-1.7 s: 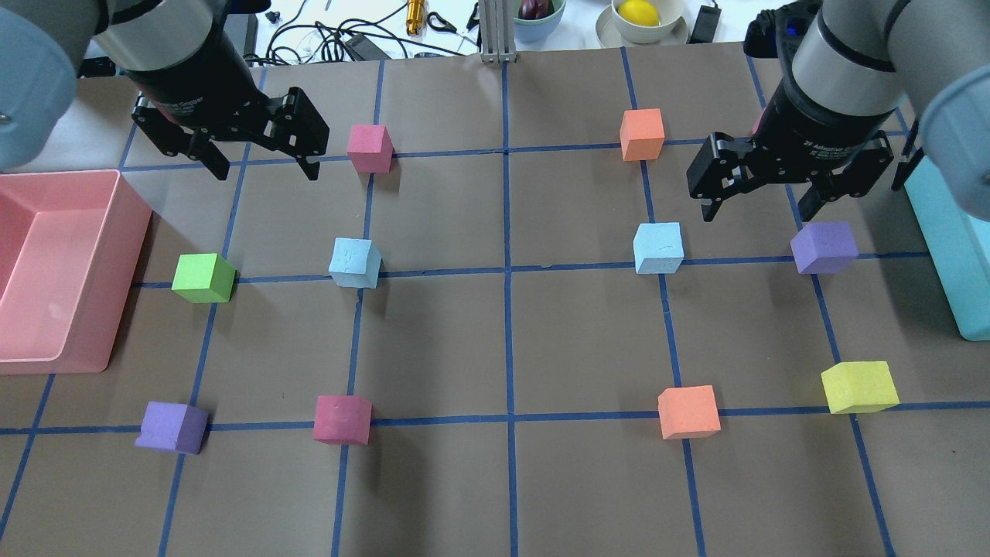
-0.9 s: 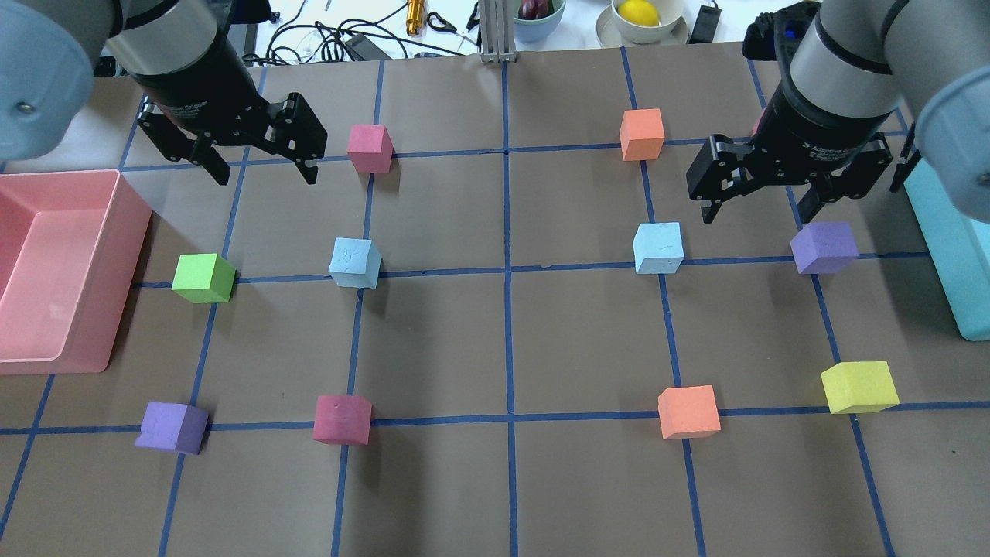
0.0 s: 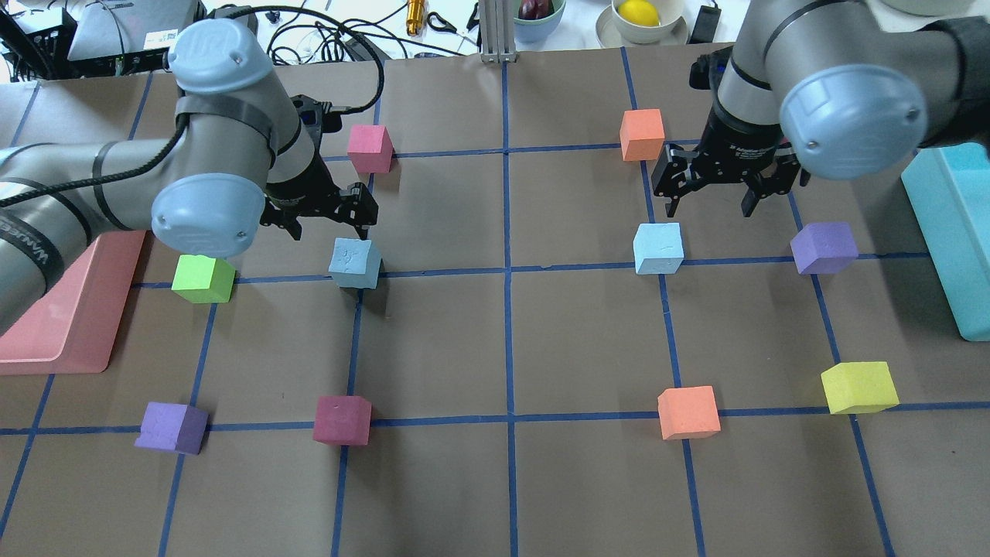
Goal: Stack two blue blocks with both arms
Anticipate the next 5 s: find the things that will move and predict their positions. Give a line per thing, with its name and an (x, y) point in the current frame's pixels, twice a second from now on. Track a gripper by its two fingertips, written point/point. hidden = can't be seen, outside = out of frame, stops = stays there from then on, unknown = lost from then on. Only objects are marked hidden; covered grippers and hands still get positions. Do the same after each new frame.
light blue block: (356, 263) (356, 263) (356, 263) (356, 263) (356, 263) (356, 263) (357, 262) (357, 257) (357, 251) (370, 250) (412, 256)
light blue block: (657, 248) (657, 248) (657, 248) (658, 248) (636, 249) (585, 264) (528, 296) (511, 312) stops
robot's left gripper: (302, 235)/(362, 234) (319, 248)/(375, 248) (316, 255)/(370, 257) (320, 257)/(373, 259) (326, 259)/(378, 261) (330, 258)/(383, 260) (343, 257)/(374, 259) (344, 252)/(372, 254) (347, 244)/(376, 246) (352, 243)/(382, 243) (391, 251)/(422, 251)
robot's right gripper: (674, 211)/(745, 211) (650, 216)/(708, 216) (641, 228)/(697, 229) (642, 238)/(686, 239) (642, 239)/(675, 239) (561, 257)/(595, 258) (515, 289)/(547, 288) (498, 307)/(530, 307) (489, 307)/(540, 305) (505, 275)/(563, 275) (602, 214)/(666, 217)

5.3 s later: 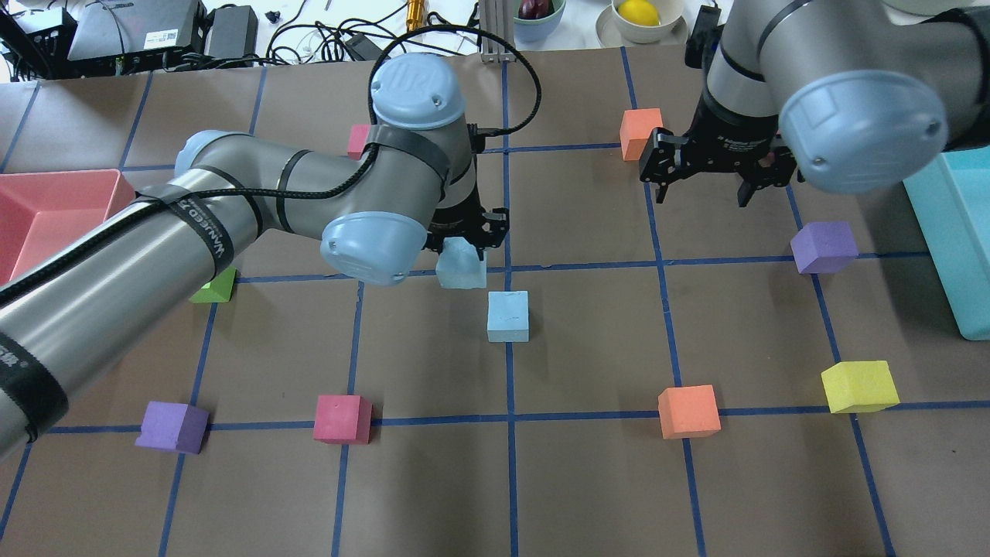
light blue block: (461, 263) (483, 278) (505, 294) stops
robot's left gripper: (441, 257)/(474, 256) (484, 274)/(517, 273) (494, 288)/(528, 287) (492, 302)/(525, 302) (492, 302)/(525, 302) (493, 295)/(525, 294) (492, 299)/(524, 298) (480, 296)/(534, 295) (460, 276)/(522, 273) (355, 230)/(424, 232) (220, 179)/(301, 182)
robot's right gripper: (660, 198)/(734, 202) (683, 191)/(764, 196) (687, 193)/(769, 194) (703, 191)/(785, 188) (713, 191)/(800, 195) stops

